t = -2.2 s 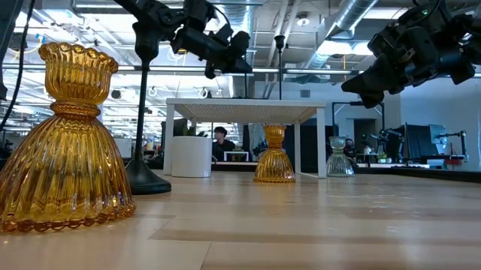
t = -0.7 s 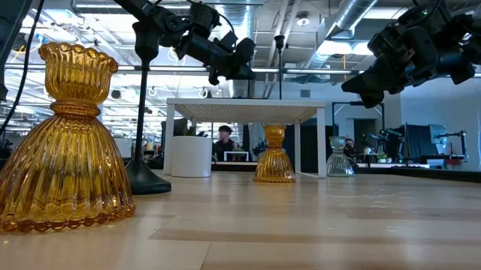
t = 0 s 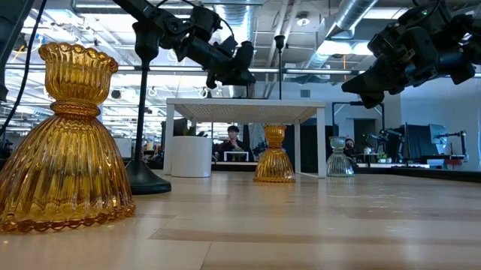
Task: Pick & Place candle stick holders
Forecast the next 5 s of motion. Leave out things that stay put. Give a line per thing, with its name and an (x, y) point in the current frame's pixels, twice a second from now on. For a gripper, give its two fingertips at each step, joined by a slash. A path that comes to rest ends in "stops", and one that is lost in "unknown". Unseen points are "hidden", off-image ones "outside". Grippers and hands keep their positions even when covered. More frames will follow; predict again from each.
robot's left gripper: (250, 85)/(254, 82) (247, 81)/(256, 76) (228, 60)/(236, 53) (199, 46)/(202, 37) (165, 47)/(162, 38) (147, 55)/(141, 48) (114, 78)/(108, 75) (104, 95)/(96, 93) (111, 104)/(95, 100) (132, 131)/(105, 121) (161, 133)/(130, 120)

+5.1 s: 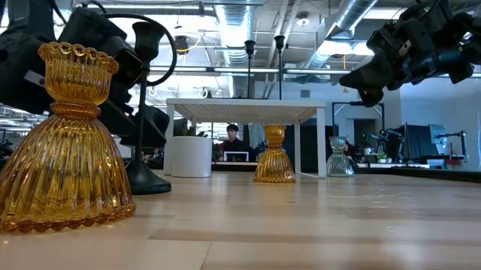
black metal candlestick holder: (142, 110) (138, 109) (144, 113) (152, 96) (171, 59) (191, 39) (199, 50) (206, 67) (213, 79) stops
robot's left gripper: (159, 134)/(126, 120) (152, 129)/(128, 120) (144, 122)/(142, 121) (166, 108)/(165, 107) (178, 66)/(178, 65) (207, 44)/(207, 43) (206, 63)/(206, 63) (217, 77)/(217, 77) (220, 95)/(221, 94) stops

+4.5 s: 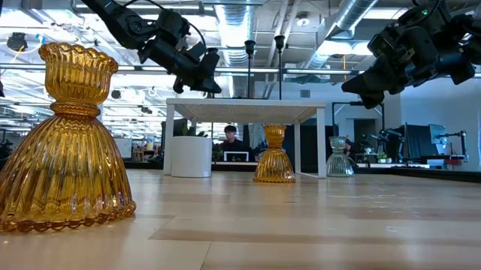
robot's left gripper: (220, 93)/(220, 93) (220, 92)/(220, 92) (222, 99)/(223, 99) (221, 100)/(223, 100) (221, 97)/(227, 95) (219, 97)/(229, 93) (214, 77)/(222, 70) (196, 67)/(198, 55) (190, 49)/(188, 47) (180, 22)/(180, 22) (158, 34)/(158, 33)
robot's right gripper: (343, 88)/(343, 88) (342, 88)/(342, 88) (343, 88)/(343, 88) (343, 90)/(343, 90) (344, 92)/(344, 92) (344, 92)/(344, 92) (345, 92)/(345, 92) (345, 92)/(345, 92) (345, 92)/(345, 92) (346, 91)/(346, 91) (330, 111)/(330, 111)

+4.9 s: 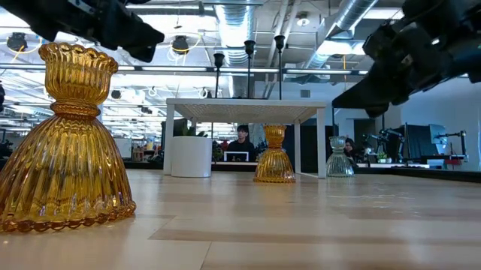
amber glass candlestick holder: (274, 154) (274, 154) (273, 154) (273, 154) (273, 154) (273, 153) (276, 133) (282, 83) (287, 56) (290, 75) (286, 88)
robot's right gripper: (335, 105)/(335, 105) (308, 131)/(307, 134) (275, 140)/(280, 146) (269, 137)/(277, 146) (257, 154)/(266, 160) (255, 144)/(262, 150) (263, 132)/(265, 136) (274, 62)/(276, 70) (278, 46)/(281, 51) (281, 67)/(285, 71) (274, 87)/(279, 90)

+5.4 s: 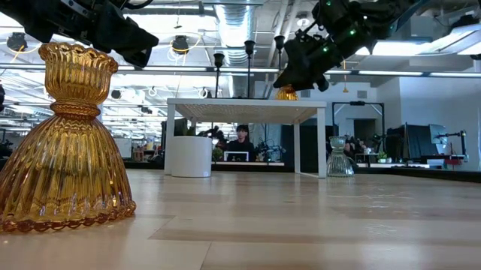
robot's right gripper: (274, 87)/(280, 91) (272, 70)/(281, 78) (305, 45)/(309, 55) (356, 97)/(353, 101) (347, 131)/(343, 128) (348, 128)/(346, 126) (361, 134)/(361, 133) (343, 121)/(348, 123) (338, 137)/(344, 140) (331, 127)/(338, 131) (329, 128)/(339, 133)

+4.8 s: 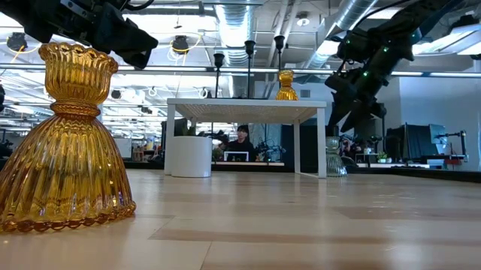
clear glass candlestick holder: (332, 157) (334, 157) (348, 154) (370, 127) (340, 59) (287, 27) (265, 48) (243, 65) (248, 76) (249, 78) (251, 81)
robot's left gripper: (154, 40)/(154, 40) (154, 40)/(153, 40) (154, 41)/(153, 40) (154, 41)/(153, 40) (154, 41)/(153, 40) (154, 41)/(153, 40) (154, 42)/(153, 41) (155, 52)/(155, 52) (156, 63)/(156, 63) stops
robot's right gripper: (329, 127)/(341, 132) (329, 149)/(338, 152) (345, 144)/(346, 145) (373, 115)/(373, 115) (348, 39)/(348, 39) (294, 9)/(294, 9) (270, 33)/(270, 33) (250, 51)/(250, 52) (253, 61)/(253, 61) (257, 64)/(257, 64) (255, 69)/(255, 69)

